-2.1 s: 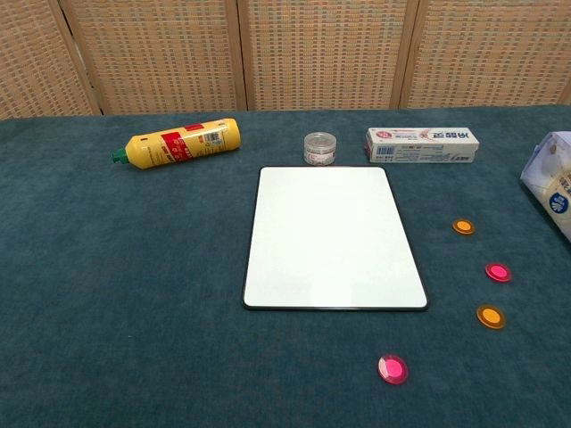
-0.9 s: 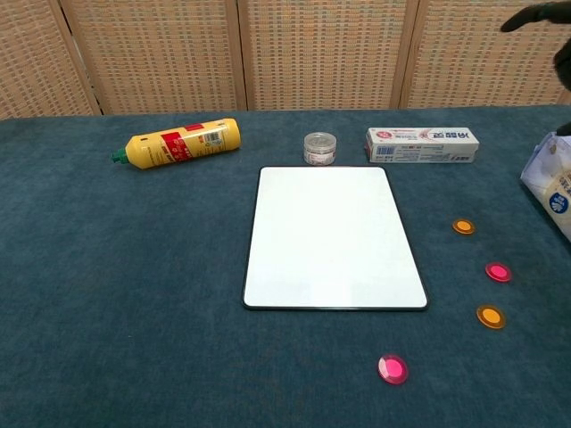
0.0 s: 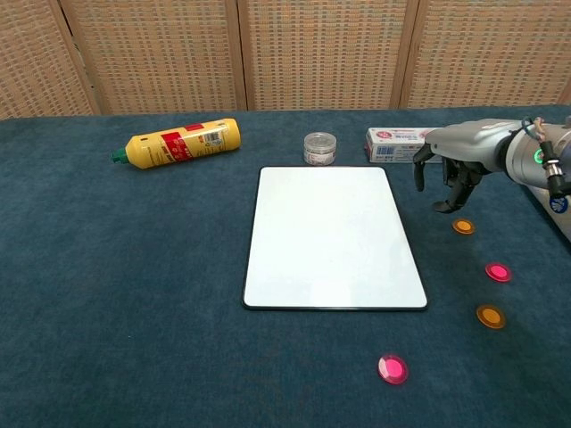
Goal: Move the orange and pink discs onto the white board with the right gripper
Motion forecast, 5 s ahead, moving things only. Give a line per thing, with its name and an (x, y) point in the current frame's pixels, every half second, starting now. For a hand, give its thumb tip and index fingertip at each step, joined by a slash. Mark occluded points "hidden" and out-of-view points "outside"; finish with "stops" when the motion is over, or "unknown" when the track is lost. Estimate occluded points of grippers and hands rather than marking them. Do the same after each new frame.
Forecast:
orange disc: (463, 226) (463, 226) (463, 226) (462, 226) (456, 222) (383, 195) (330, 208) (303, 244) stops
right robot hand: (434, 207)/(420, 190) (452, 224)/(441, 207) (463, 233)/(450, 216) (466, 237)/(455, 220) (459, 232)/(449, 215) (384, 205)/(375, 188) (363, 207)/(343, 178) (387, 229)/(354, 184) (479, 268)/(457, 237) (501, 285)/(481, 258) (502, 284)/(490, 265)

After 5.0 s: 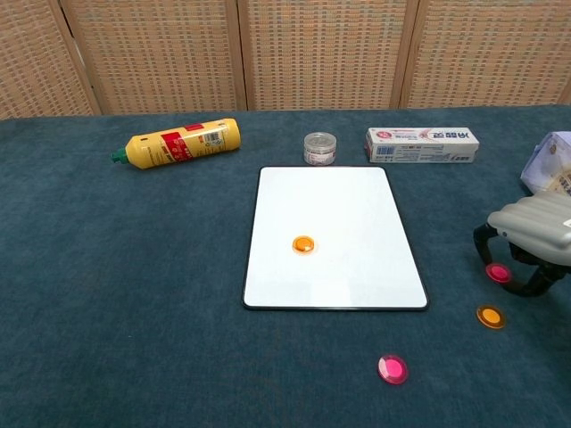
pink disc: (498, 273) (463, 246) (388, 216) (349, 226) stops
orange disc: (491, 317) (491, 317) (491, 317) (491, 317) (491, 317) (491, 317) (491, 317) (491, 317) (491, 316) (475, 303) (391, 239)
right robot hand: (502, 284)/(490, 265) (467, 258)/(455, 237) (399, 220)/(379, 188) (399, 238)/(370, 192) (466, 282)/(443, 246) (491, 321)/(469, 285) (492, 331)/(472, 299) (492, 332)/(474, 303) (492, 334)/(477, 308) (473, 319)/(463, 295) (389, 256)/(380, 233)

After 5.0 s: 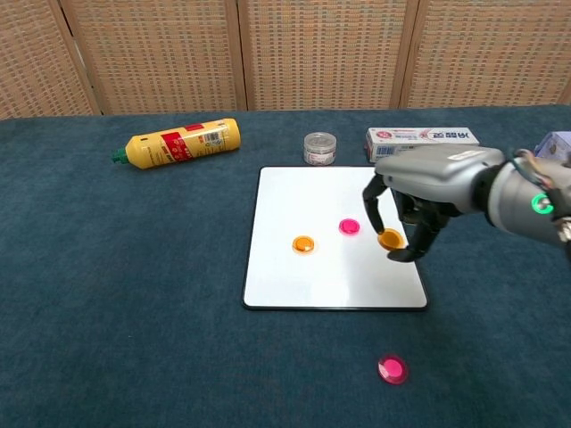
orange disc: (391, 239) (310, 253) (302, 283) stops
pink disc: (393, 369) (393, 369) (393, 369) (393, 369) (393, 369) (393, 369) (393, 369) (393, 370) (383, 340) (364, 273) (362, 246)
right robot hand: (389, 256)/(380, 233) (308, 269)/(302, 245) (338, 291)/(308, 237) (399, 332)/(369, 288) (417, 375)/(387, 334) (404, 384)/(378, 348) (399, 389)/(375, 355) (397, 391)/(377, 360) (385, 358)/(370, 332) (363, 289)/(353, 267) (360, 259)/(354, 240)

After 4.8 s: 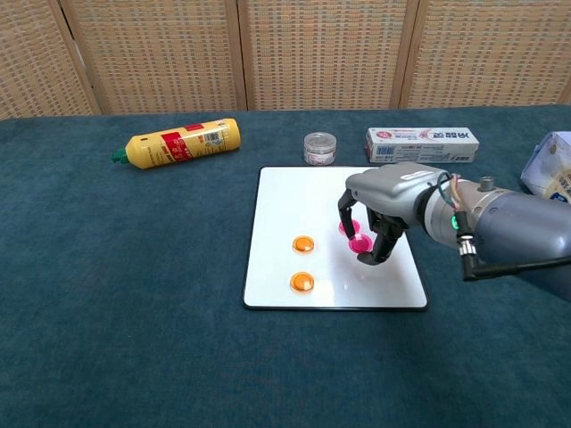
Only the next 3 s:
pink disc: (360, 243) (364, 249) (360, 256) (362, 259) (360, 262) stops
right robot hand: (358, 257)/(352, 238) (362, 262)/(357, 243) (358, 269)/(352, 251) (359, 273)/(354, 254) (358, 276)/(352, 257) (357, 274)/(346, 254) (362, 235)/(346, 207)

